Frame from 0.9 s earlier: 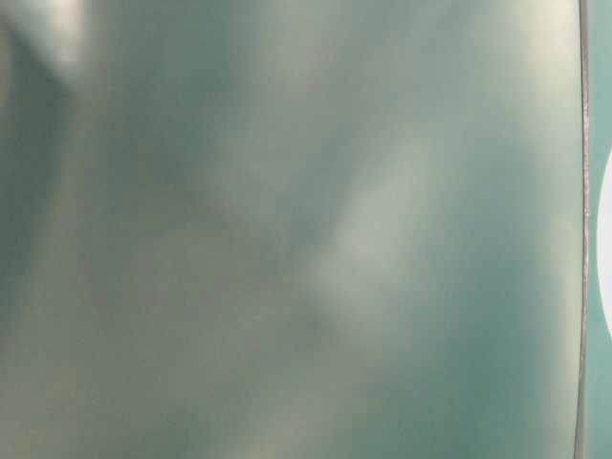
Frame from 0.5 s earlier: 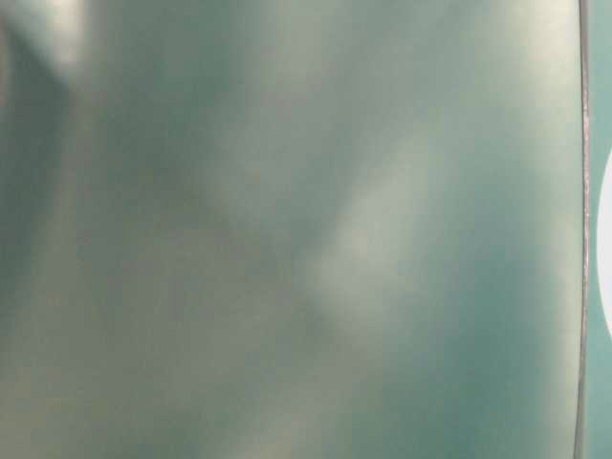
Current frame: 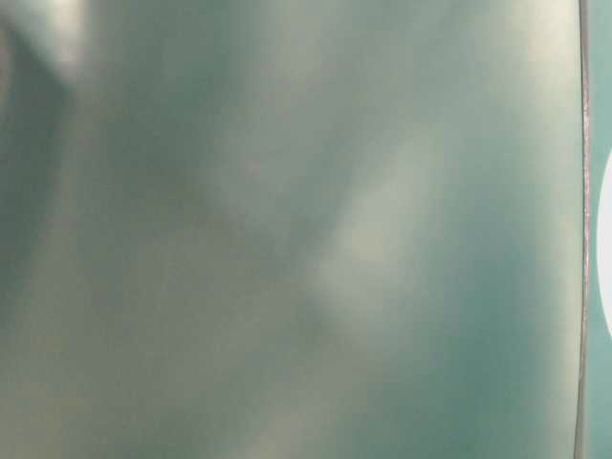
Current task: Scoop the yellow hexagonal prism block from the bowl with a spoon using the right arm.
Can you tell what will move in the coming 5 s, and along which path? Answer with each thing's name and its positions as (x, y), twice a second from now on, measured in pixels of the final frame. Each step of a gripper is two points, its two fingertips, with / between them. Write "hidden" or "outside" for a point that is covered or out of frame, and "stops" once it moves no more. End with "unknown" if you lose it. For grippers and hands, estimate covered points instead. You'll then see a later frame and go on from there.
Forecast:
red plastic spoon: hidden hidden hidden hidden hidden hidden hidden (593, 74) (592, 92) (598, 99) hidden
robot's right gripper: outside outside outside outside outside outside outside outside/(502, 6) (565, 55)/(560, 69) (590, 99)/(580, 106) outside/(604, 117)

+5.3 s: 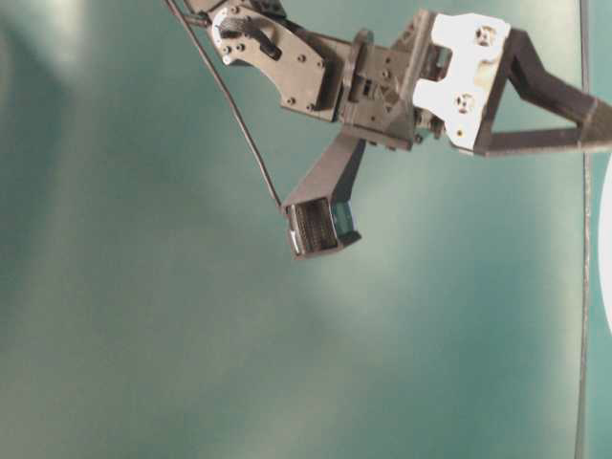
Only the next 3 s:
red plastic spoon: hidden hidden (604, 236) (545, 235) (487, 234) (346, 182) (340, 173)
yellow hexagonal prism block: hidden hidden hidden hidden (471, 288) (340, 229) (333, 221)
robot's right gripper: outside (609, 217)/(593, 212) (592, 241)/(577, 233) (570, 221)/(557, 214) (476, 180)/(470, 178) (304, 98)/(317, 107) (295, 86)/(308, 96)

